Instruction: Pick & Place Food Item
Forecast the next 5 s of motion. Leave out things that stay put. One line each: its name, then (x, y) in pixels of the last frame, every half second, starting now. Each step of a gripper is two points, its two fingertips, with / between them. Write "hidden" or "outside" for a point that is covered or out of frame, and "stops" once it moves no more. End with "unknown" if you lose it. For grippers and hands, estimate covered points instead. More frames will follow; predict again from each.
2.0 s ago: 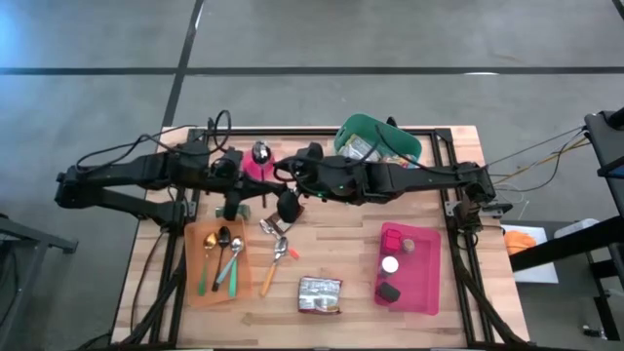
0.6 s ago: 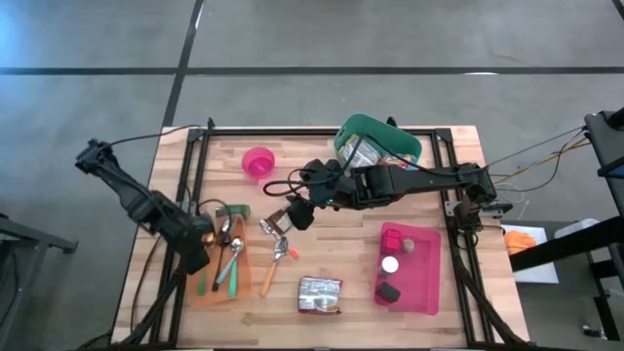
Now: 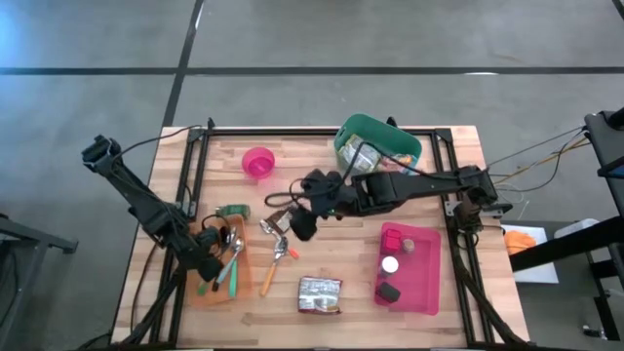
robot's left gripper: (215, 271)/(215, 271) (217, 267)/(217, 267) (213, 267)/(213, 267) (214, 266)/(214, 266) (212, 266)/(215, 267) (213, 265)/(222, 269) (221, 263)/(228, 268) (233, 256)/(236, 259) stops
robot's right gripper: (289, 211)/(301, 197) (310, 260)/(319, 244) (314, 296)/(320, 280) (316, 296)/(324, 281) (316, 296)/(324, 281) (316, 296)/(324, 281) (319, 298)/(327, 283) (337, 296)/(344, 280) (341, 293)/(339, 275) (336, 295)/(331, 278) (333, 295)/(330, 286)

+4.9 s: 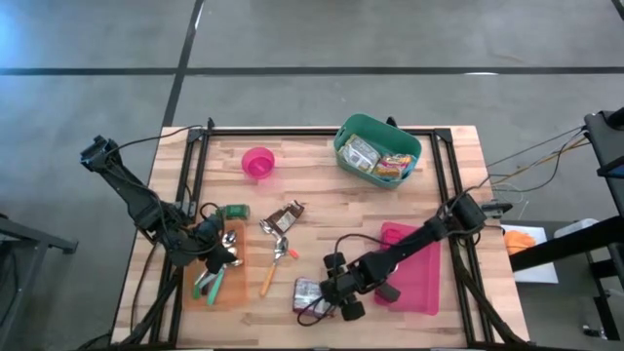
silver snack packet: (315, 297) (316, 294) (320, 283) (326, 271) (332, 259) (341, 220) (355, 163) (374, 147) (384, 146) (381, 158) (381, 159)
robot's left gripper: (234, 256)/(236, 260) (234, 256)/(237, 259) (234, 256)/(237, 259) (234, 256)/(237, 259) (234, 255)/(237, 258) (235, 255)/(238, 258) (234, 255)/(238, 258) (236, 252)/(239, 256) (237, 250)/(240, 253) stops
robot's right gripper: (333, 296)/(330, 285) (331, 290)/(331, 290) (331, 290)/(331, 290) (329, 285)/(329, 285) (336, 265)/(336, 265) (345, 226)/(345, 226) (358, 176)/(358, 176) (377, 145)/(377, 145) (391, 145)/(391, 145) (389, 159)/(389, 159) (393, 166)/(393, 166)

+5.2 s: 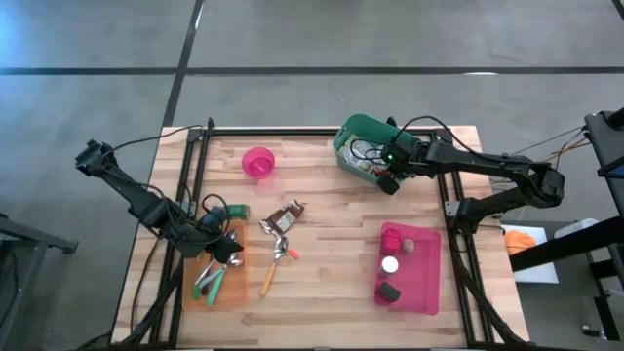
robot's left gripper: (240, 246)/(243, 249) (240, 246)/(243, 249) (240, 246)/(243, 249) (245, 248)/(248, 252) (239, 230)/(242, 236) (229, 209)/(235, 222) (223, 199)/(228, 214) (212, 202)/(223, 212) (217, 207)/(223, 217) (230, 208)/(235, 220) (232, 207)/(237, 224)
robot's right gripper: (392, 167)/(392, 167) (390, 170)/(390, 170) (385, 179)/(392, 172) (385, 178)/(396, 170) (371, 176)/(382, 167) (361, 199)/(370, 188) (359, 212)/(368, 201) (355, 218)/(363, 206) stops

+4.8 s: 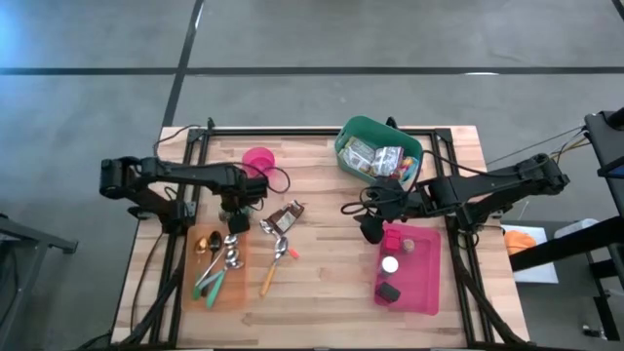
green spice jar: (234, 214) (237, 216) (241, 213) (261, 204) (287, 198) (292, 193) (294, 190) (296, 188) (298, 189) (297, 188) (297, 194)
robot's left gripper: (233, 205)/(237, 222) (232, 207)/(236, 224) (232, 210)/(235, 221) (250, 204)/(253, 214) (282, 199)/(285, 208) (289, 198)/(289, 208) (295, 195)/(293, 204) (299, 194)/(296, 203) stops
robot's right gripper: (354, 218)/(362, 206) (353, 218)/(361, 206) (351, 218)/(359, 205) (335, 219)/(340, 207) (312, 204)/(320, 193) (304, 189)/(315, 177) (300, 191)/(308, 178) (299, 191)/(307, 177) (298, 194)/(305, 180) (291, 199)/(298, 186) (292, 199)/(297, 188)

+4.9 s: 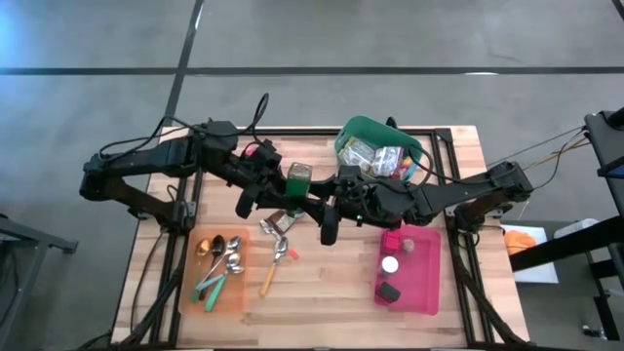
green spice jar: (297, 188) (297, 216) (299, 227) (296, 237) (296, 240) (294, 241) (292, 241) (288, 230) (287, 192) (292, 168) (300, 162)
robot's left gripper: (302, 195)/(298, 204) (294, 196)/(287, 213) (287, 212)/(284, 225) (288, 214)/(286, 228) (290, 223)/(287, 238) (292, 229)/(286, 243) (290, 234)/(285, 243) (287, 226)/(284, 234) (282, 189)/(278, 197) (289, 159)/(283, 165) (296, 157)/(289, 161)
robot's right gripper: (291, 198)/(297, 187) (295, 223)/(298, 210) (299, 237)/(302, 225) (294, 244)/(298, 234) (293, 244)/(296, 234) (290, 248)/(293, 238) (288, 247)/(290, 237) (285, 249)/(289, 232) (293, 221)/(300, 192) (309, 200)/(321, 167) (304, 193)/(319, 161)

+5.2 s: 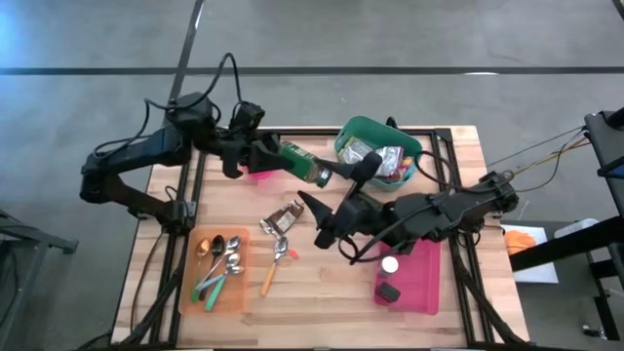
green spice jar: (303, 164) (301, 167) (304, 165) (327, 177) (360, 219) (378, 241) (399, 256) hidden hidden hidden hidden
robot's left gripper: (300, 159)/(293, 163) (299, 162)/(292, 166) (300, 162)/(287, 169) (289, 171)/(278, 182) (269, 186)/(267, 203) stops
robot's right gripper: (300, 190)/(316, 160) (303, 183)/(312, 166) (305, 179)/(317, 162) (326, 178)/(337, 163) (359, 225)/(366, 213) (384, 267)/(389, 254) (416, 274)/(423, 263) (412, 273)/(419, 262) (404, 266)/(411, 255) (400, 266)/(406, 256) (398, 270)/(406, 256)

